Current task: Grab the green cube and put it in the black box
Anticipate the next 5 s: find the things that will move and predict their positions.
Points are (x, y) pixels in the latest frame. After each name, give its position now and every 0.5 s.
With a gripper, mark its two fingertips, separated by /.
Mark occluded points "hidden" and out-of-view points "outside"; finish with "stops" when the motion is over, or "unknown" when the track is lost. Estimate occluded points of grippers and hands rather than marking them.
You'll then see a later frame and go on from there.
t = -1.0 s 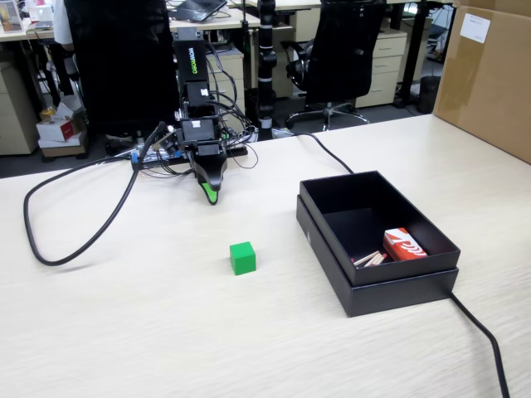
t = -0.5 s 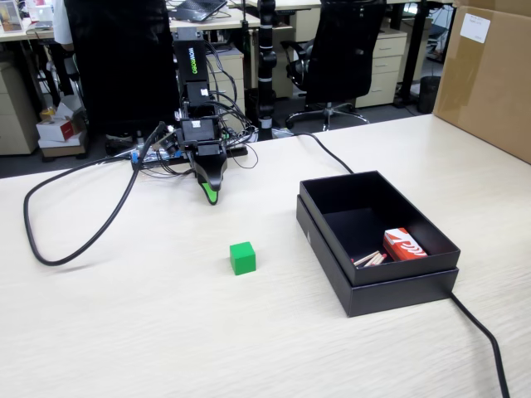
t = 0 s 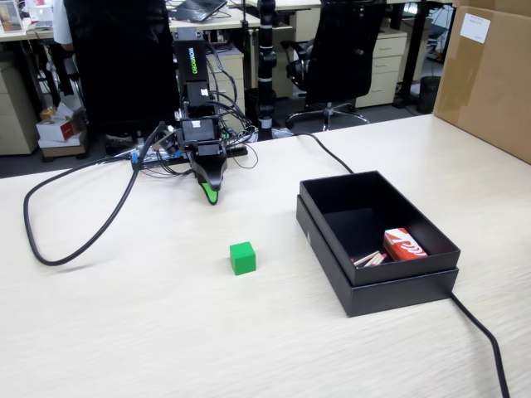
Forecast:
green cube: (243, 258) (243, 258) (243, 258) (243, 258) (243, 258) (243, 258) (243, 258) (241, 249) (284, 183) (350, 184) (356, 216)
black robot gripper: (213, 203)/(216, 189) (213, 203)/(216, 189) (216, 198)/(220, 188) (218, 192)/(224, 187) (231, 209)/(242, 214) (236, 246)/(246, 255) (240, 257)/(246, 273) (239, 249)/(243, 264) (278, 187)/(291, 196) (342, 187)/(365, 190) (351, 222)/(378, 207)

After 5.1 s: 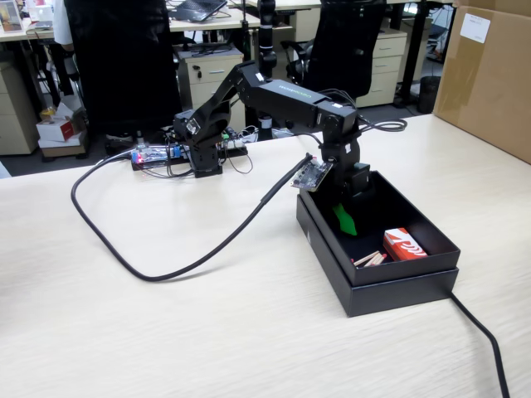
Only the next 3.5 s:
black robot gripper: (349, 230)/(377, 211) (334, 177)/(367, 156) (245, 175)/(255, 162) (217, 198)/(220, 188) (214, 206)/(216, 187) stops

